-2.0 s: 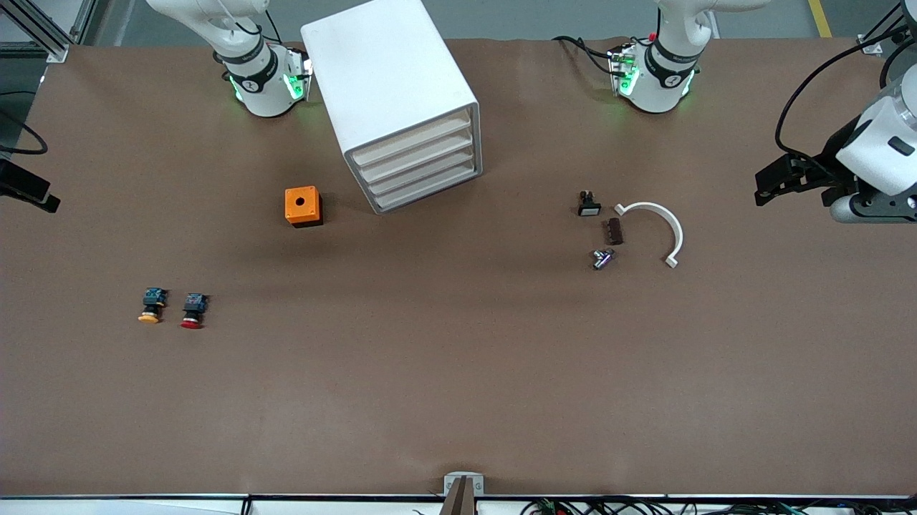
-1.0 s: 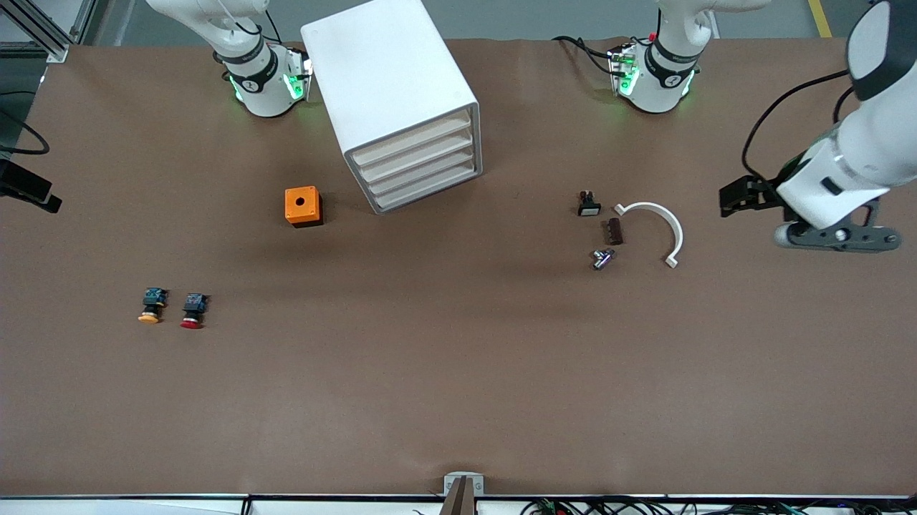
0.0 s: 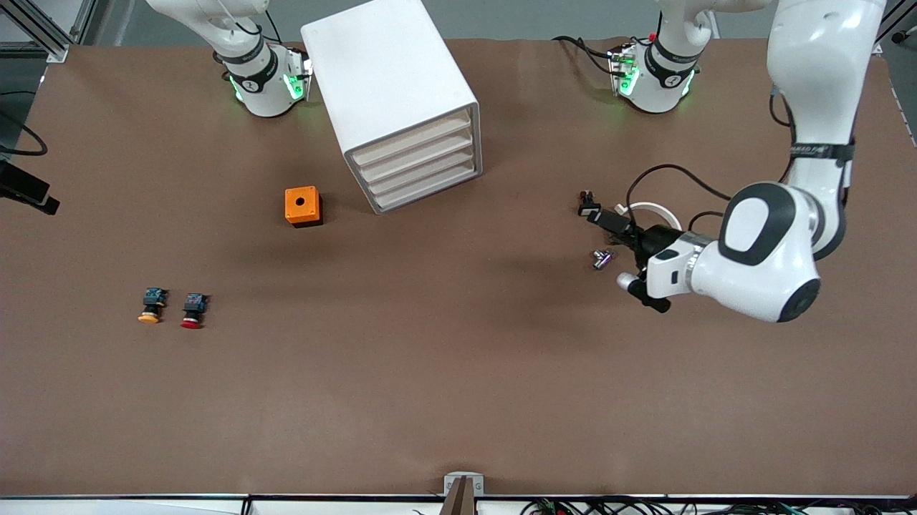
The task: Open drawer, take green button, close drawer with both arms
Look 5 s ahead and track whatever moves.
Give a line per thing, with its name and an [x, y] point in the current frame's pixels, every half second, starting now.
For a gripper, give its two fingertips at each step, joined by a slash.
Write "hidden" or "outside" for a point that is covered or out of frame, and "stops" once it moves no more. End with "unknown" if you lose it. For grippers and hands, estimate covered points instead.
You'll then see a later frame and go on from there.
white bottom drawer: [408, 157] [408, 157] [408, 157] [408, 157] [408, 157] [408, 157] [408, 157] [408, 157] [408, 157] [417, 172] [427, 188]
robot's left gripper: [589, 216]/[614, 235] [533, 211]/[549, 227] [477, 196]/[487, 213] [444, 179]/[451, 196] [432, 171]/[437, 186] [427, 165]/[432, 179] [418, 160]/[421, 171] [415, 163]/[416, 166] [418, 170]/[418, 171] [427, 190]/[428, 191] [441, 213]/[442, 215]
robot's right gripper: outside/[55, 209] outside/[57, 213] outside/[56, 213] outside/[56, 213] outside/[56, 213] outside/[55, 213] outside/[56, 213] outside/[54, 213] [19, 223]/[79, 228] [109, 207]/[163, 221] [246, 179]/[291, 206]

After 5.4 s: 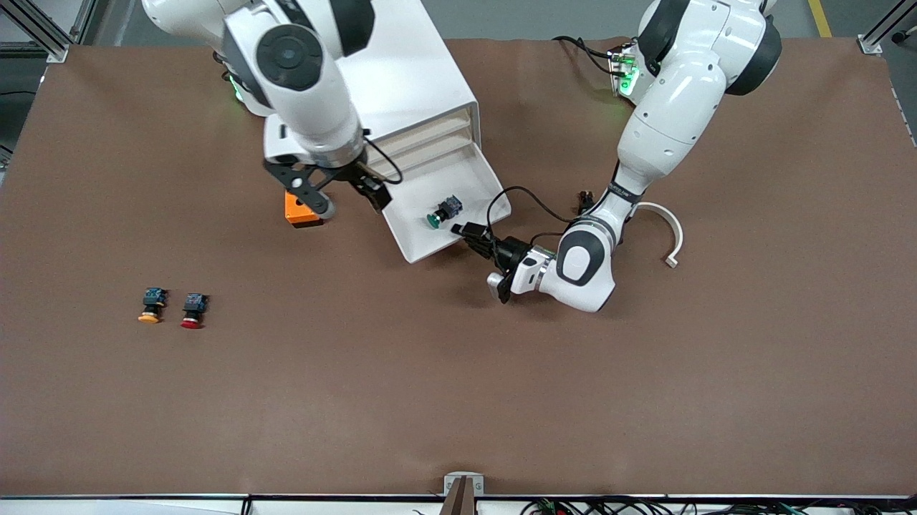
green push button: [444, 212] [444, 212] [444, 212] [444, 212] [444, 212] [444, 212] [444, 212] [430, 216] [363, 235] [286, 255] [229, 282]
robot's left gripper: [450, 227]/[451, 228] [453, 227]/[462, 238] [494, 259]/[513, 276] [557, 286]/[583, 306] [589, 303]/[619, 325] [600, 318]/[636, 334] [590, 323]/[631, 324] [570, 321]/[610, 313] [527, 305]/[564, 288] [492, 289]/[526, 271] [459, 273]/[492, 255]
robot's right gripper: [340, 174]/[376, 203] [397, 185]/[426, 215] [410, 197]/[437, 226] [415, 201]/[441, 230] [423, 202]/[449, 230] [429, 198]/[455, 224] [436, 202]/[455, 221] [442, 207]/[454, 218] [393, 210]/[408, 222] [280, 242]/[299, 249] [222, 273]/[241, 276]

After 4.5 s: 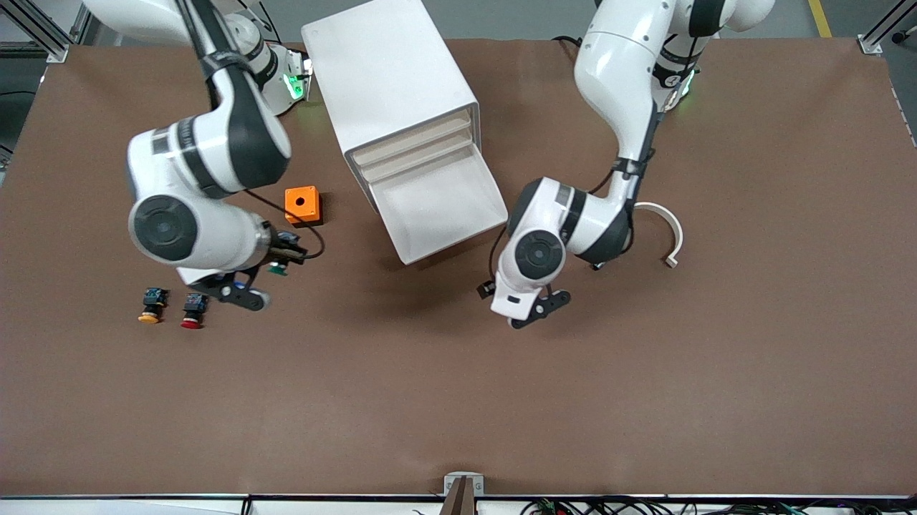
white bottom drawer: [436, 202] [435, 202] [428, 193] [418, 174] [414, 167] [408, 157] stops
green push button: [282, 256] [228, 283] [229, 301] [227, 307] [234, 312] stops
robot's left gripper: [490, 288]/[524, 270] [459, 273]/[492, 254] [433, 249]/[466, 232] [414, 228]/[447, 210] [410, 221]/[443, 203] [396, 205]/[428, 187] [390, 199]/[421, 181] [398, 215]/[429, 196] [446, 254]/[484, 241] [537, 291]/[580, 282] [608, 289]/[658, 282]
robot's right gripper: [276, 243]/[295, 250] [221, 275]/[241, 277] [222, 294]/[240, 295] [217, 303]/[234, 305] [225, 307]/[241, 309] [225, 306]/[241, 309] [225, 306]/[241, 308] [218, 307]/[245, 311] [185, 293]/[226, 298] [139, 266]/[186, 272] [67, 228]/[122, 233]

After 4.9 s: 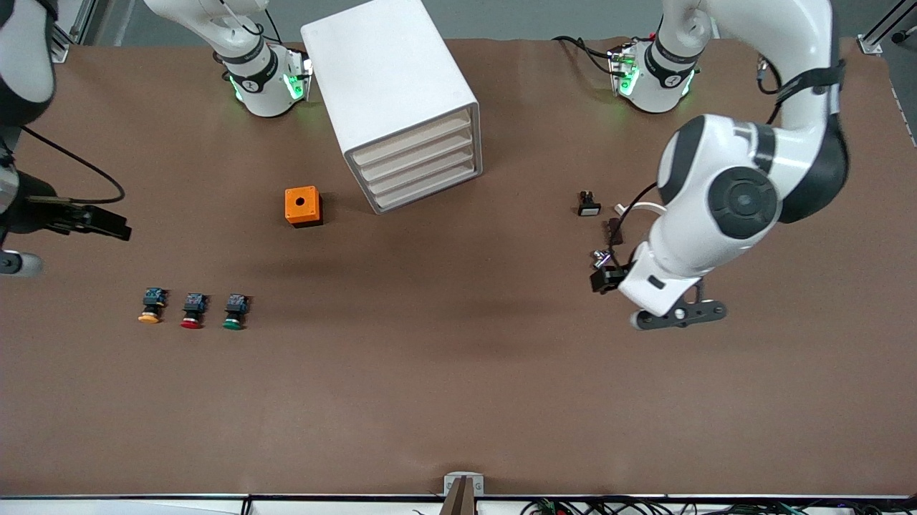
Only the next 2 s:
robot's left gripper: [600, 290]/[649, 283] [703, 292]/[755, 290] [755, 267]/[812, 266] [762, 240]/[820, 236] [755, 198]/[815, 194]
robot's right gripper: [75, 230]/[130, 235] [18, 217]/[76, 221] [17, 215]/[77, 217] [19, 204]/[79, 205] [5, 202]/[67, 203]

